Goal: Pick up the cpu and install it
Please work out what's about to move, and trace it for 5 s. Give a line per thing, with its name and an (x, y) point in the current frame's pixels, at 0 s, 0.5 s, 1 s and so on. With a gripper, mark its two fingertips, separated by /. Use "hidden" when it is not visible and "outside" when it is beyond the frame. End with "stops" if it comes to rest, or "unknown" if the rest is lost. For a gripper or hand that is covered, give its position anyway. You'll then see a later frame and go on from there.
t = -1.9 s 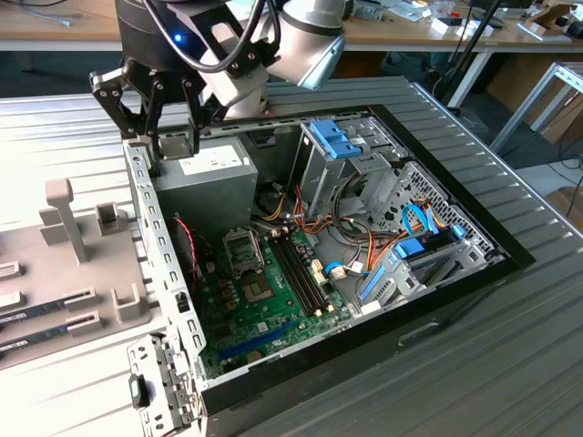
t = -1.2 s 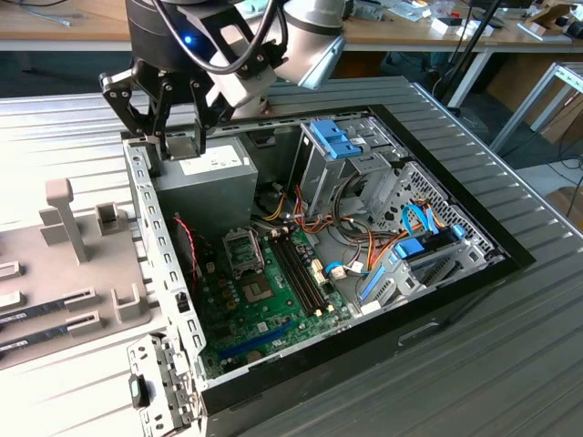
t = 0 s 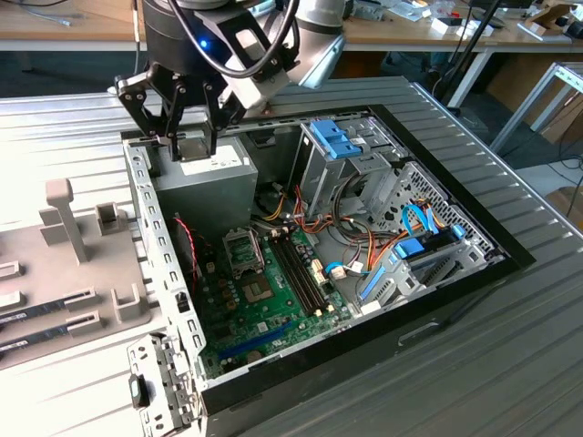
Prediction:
square silver CPU chip: (192, 149) (197, 149) (201, 150) (206, 150) (210, 151) (214, 152) (218, 154) (223, 155) (227, 158) (230, 160) (234, 162)
gripper: (209, 149)/(177, 154) (212, 149)/(180, 155) (215, 150)/(184, 155) (220, 150)/(189, 156) (224, 151)/(194, 156) (228, 152)/(198, 157) (232, 153)/(202, 158) (236, 154)/(206, 159) (242, 156)/(213, 162) (245, 160)/(216, 166) (248, 162)/(220, 167)

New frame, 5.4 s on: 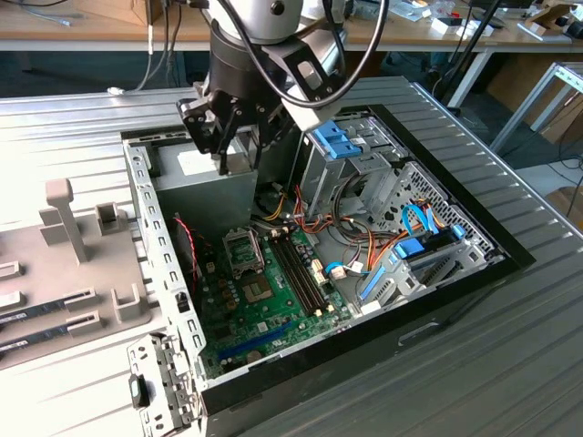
square silver CPU chip: (237, 164) (240, 168) (243, 173) (246, 177) (249, 182) (253, 187) (256, 191) (260, 196) (263, 200) (268, 207) (274, 218)
gripper: (251, 163)/(222, 168) (254, 167)/(226, 172) (257, 171)/(229, 177) (261, 177)/(232, 183) (263, 180)/(234, 186) (266, 185)/(237, 191) (270, 189)/(241, 196) (273, 194)/(244, 200) (276, 198)/(248, 205) (280, 202)/(251, 209) (287, 216)/(259, 223)

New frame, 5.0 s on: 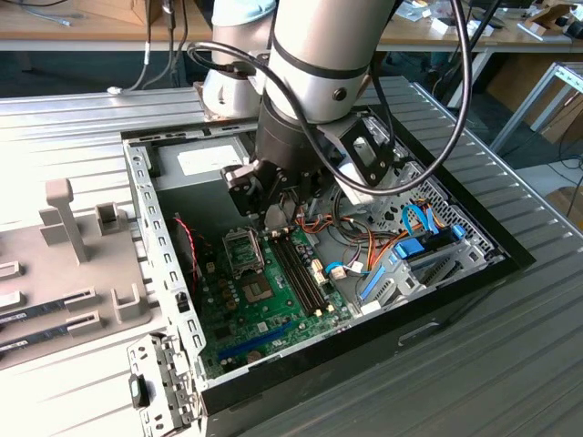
square silver CPU chip: (274, 218) (276, 221) (277, 224) (279, 226) (280, 228) (281, 230) (282, 233) (284, 235) (288, 236) (292, 237) (295, 238)
gripper: (287, 216)/(259, 223) (288, 218)/(261, 225) (290, 220)/(262, 228) (291, 223)/(264, 230) (292, 225)/(265, 232) (294, 227)/(267, 235) (295, 229)/(268, 237) (296, 232)/(270, 239) (299, 233)/(273, 241) (305, 234)/(279, 241) (308, 235)/(283, 243)

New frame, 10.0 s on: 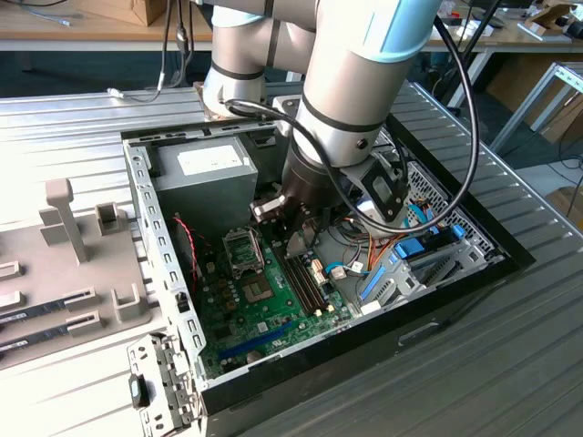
square silver CPU chip: (294, 246) (292, 248) (290, 251) (288, 253) (286, 255) (280, 262) (273, 269) (265, 277) (261, 283) (259, 287) (258, 289)
gripper: (307, 242)/(281, 249) (306, 243)/(281, 251) (305, 245)/(280, 252) (303, 248)/(278, 255) (298, 252)/(273, 260) (286, 258)/(261, 267) (277, 265)/(252, 274) (275, 272)/(251, 280) (273, 278)/(248, 286) (271, 282)/(247, 291) (271, 285)/(246, 293)

